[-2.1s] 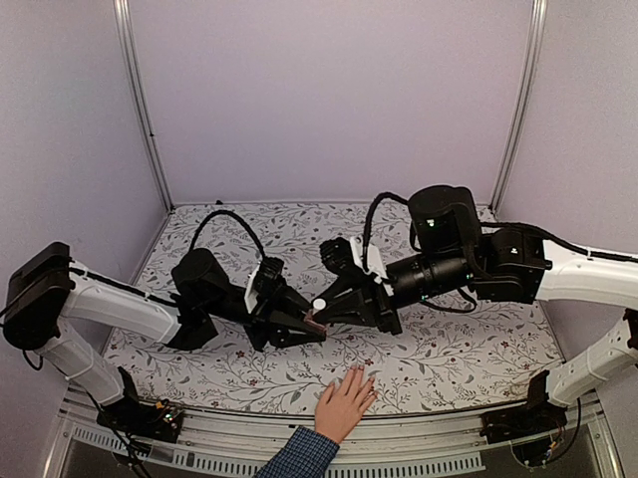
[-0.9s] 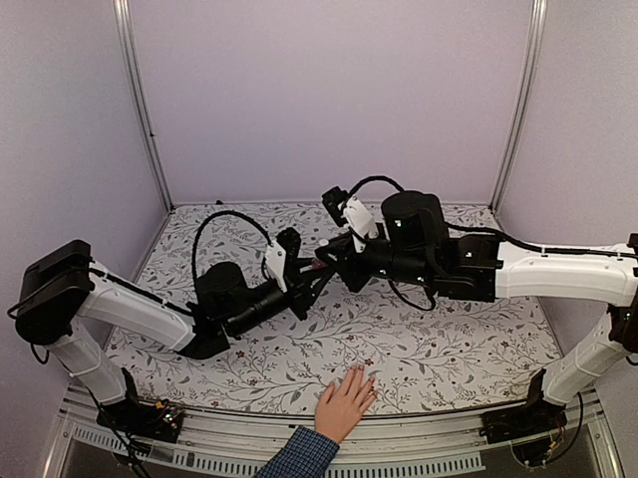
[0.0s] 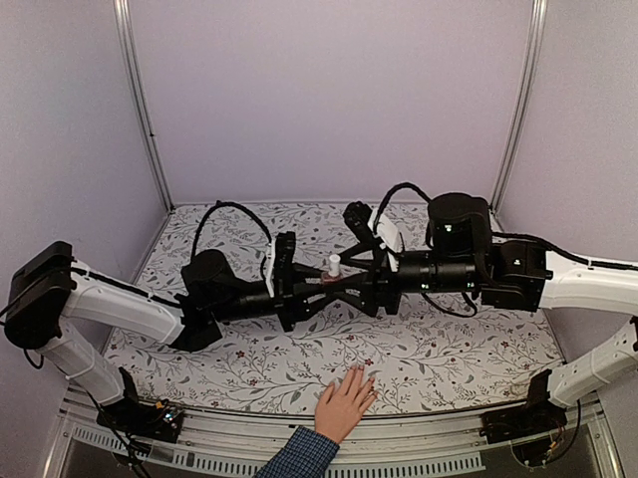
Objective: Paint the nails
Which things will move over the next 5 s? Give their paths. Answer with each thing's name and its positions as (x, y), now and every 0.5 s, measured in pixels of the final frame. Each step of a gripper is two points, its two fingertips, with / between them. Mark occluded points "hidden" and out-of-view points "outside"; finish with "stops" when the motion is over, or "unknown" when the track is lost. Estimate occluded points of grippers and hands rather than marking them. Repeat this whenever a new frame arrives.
pink nail polish bottle with white cap: (332, 271) (333, 316) (330, 330) (329, 329) (324, 328) (321, 315) (319, 285) (318, 262) (319, 265) (318, 273) (319, 296)
robot's left gripper: (342, 280)/(344, 289) (345, 326)/(340, 337) (343, 340)/(335, 350) (341, 338)/(332, 348) (336, 339)/(328, 349) (333, 323)/(329, 333) (332, 285)/(333, 294) (327, 266)/(332, 274) (328, 266)/(334, 274) (327, 266)/(330, 276) (330, 305)/(326, 317)
robot's right gripper: (325, 289)/(338, 260) (341, 322)/(336, 288) (328, 334)/(324, 320) (324, 328)/(321, 318) (317, 330)/(315, 321) (314, 315)/(313, 307) (311, 275)/(314, 268) (310, 255)/(314, 250) (312, 259)/(318, 251) (317, 285)/(332, 257) (340, 311)/(340, 276)

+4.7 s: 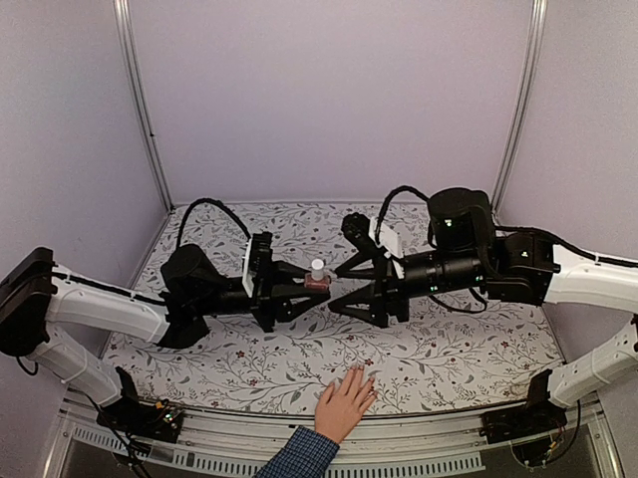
pink nail polish bottle with white cap: (317, 277) (320, 312) (322, 322) (320, 321) (317, 301) (315, 270) (315, 263) (320, 274) (326, 301) stops
robot's left gripper: (329, 282)/(328, 293) (333, 320)/(327, 331) (335, 332)/(327, 342) (334, 335)/(325, 344) (331, 314)/(325, 325) (325, 274)/(327, 283) (325, 267)/(329, 275) (331, 282)/(331, 293) (341, 311)/(336, 322) (341, 315)/(336, 326) (337, 318)/(331, 329)
robot's right gripper: (330, 306)/(337, 273) (340, 319)/(336, 283) (326, 334)/(321, 307) (324, 325)/(322, 316) (317, 308)/(316, 299) (311, 269)/(314, 263) (309, 272)/(320, 258) (324, 295)/(334, 267) (331, 311)/(330, 284) (324, 306)/(324, 298) (320, 309)/(319, 301)

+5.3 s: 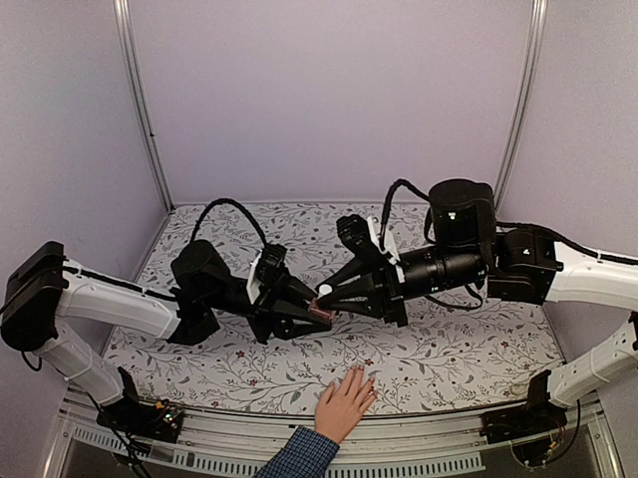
pink nail polish bottle with white cap: (322, 303) (320, 275) (319, 263) (317, 259) (315, 260) (319, 302) (324, 320) (326, 327) (324, 314) (321, 291) (322, 268)
robot's left gripper: (336, 312)/(331, 323) (331, 281)/(331, 291) (325, 267)/(330, 275) (325, 266)/(330, 274) (323, 266)/(326, 275) (333, 313)/(327, 325) (339, 336)/(331, 347) (339, 340)/(331, 350) (337, 322)/(331, 333) (331, 284)/(332, 295) (327, 266)/(333, 273)
robot's right gripper: (319, 303)/(318, 295) (315, 274)/(317, 268) (314, 259)/(317, 254) (316, 267)/(323, 258) (327, 301)/(340, 273) (344, 320)/(340, 283) (331, 335)/(324, 311) (328, 328)/(325, 318) (322, 313)/(321, 304) (317, 275)/(319, 267) (317, 255)/(321, 250)

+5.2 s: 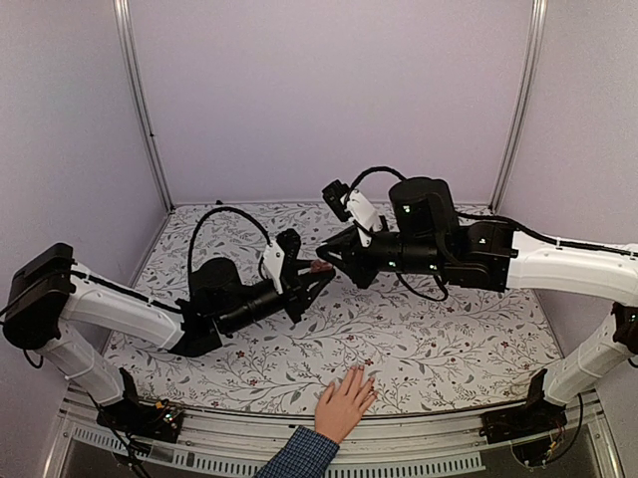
pink nail polish bottle with white cap: (322, 260) (321, 254) (325, 279) (330, 320) (329, 332) (326, 328) (323, 320) (320, 308) (316, 279) (315, 263) (317, 276)
robot's left gripper: (328, 264)/(334, 271) (327, 258)/(333, 266) (336, 291)/(335, 302) (344, 336)/(336, 346) (342, 344)/(332, 355) (343, 347)/(333, 357) (339, 338)/(330, 349) (335, 312)/(330, 324) (329, 282)/(330, 293) (321, 260)/(326, 268) (323, 261)/(328, 269)
robot's right gripper: (318, 254)/(323, 249) (317, 265)/(333, 249) (341, 299)/(349, 266) (346, 329)/(337, 292) (339, 346)/(329, 317) (332, 339)/(327, 326) (326, 331)/(323, 323) (319, 309)/(318, 300) (315, 279)/(316, 272) (310, 256)/(314, 251) (307, 273)/(320, 253)

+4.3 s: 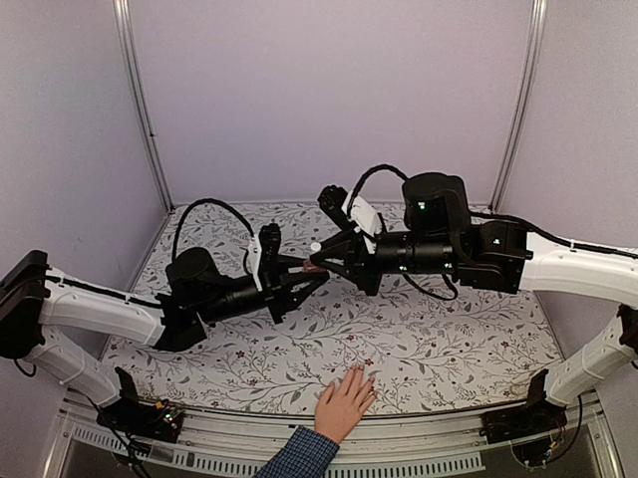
pink nail polish bottle with white cap: (314, 259) (316, 272) (319, 285) (319, 310) (322, 322) (325, 333) (323, 331) (317, 311) (316, 273) (313, 258) (317, 272)
robot's left gripper: (324, 265)/(328, 273) (321, 259)/(326, 267) (328, 269)/(331, 279) (332, 316)/(326, 327) (338, 344)/(328, 354) (338, 350)/(327, 360) (337, 346)/(326, 356) (332, 321)/(326, 332) (325, 276)/(327, 286) (320, 260)/(325, 268) (323, 272)/(326, 283)
robot's right gripper: (312, 261)/(315, 256) (308, 262)/(316, 251) (319, 297)/(332, 265) (346, 325)/(341, 283) (336, 342)/(326, 307) (330, 342)/(325, 327) (327, 336)/(324, 327) (317, 315)/(316, 306) (313, 272)/(315, 266) (310, 255)/(315, 249) (318, 292)/(332, 263)

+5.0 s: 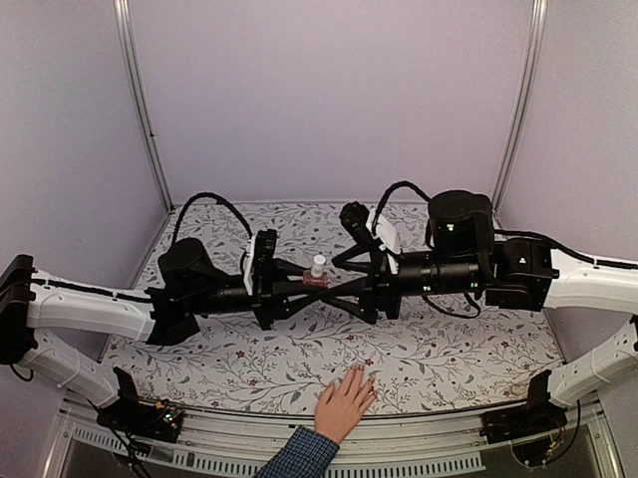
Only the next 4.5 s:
pink nail polish bottle with white cap: (317, 273) (321, 321) (325, 341) (325, 346) (323, 342) (319, 322) (317, 290) (315, 266) stops
robot's left gripper: (326, 279)/(327, 290) (331, 335)/(323, 346) (336, 354)/(326, 364) (336, 358)/(326, 367) (334, 352)/(324, 362) (331, 330)/(325, 342) (329, 293)/(329, 304) (323, 267)/(327, 276) (322, 263)/(327, 271) (325, 260)/(330, 270)
robot's right gripper: (321, 297)/(333, 264) (336, 352)/(325, 304) (332, 353)/(321, 322) (324, 347)/(320, 336) (320, 344)/(316, 334) (312, 323)/(310, 313) (310, 284)/(311, 275) (309, 256)/(313, 250) (311, 253)/(317, 247) (315, 279)/(337, 254)

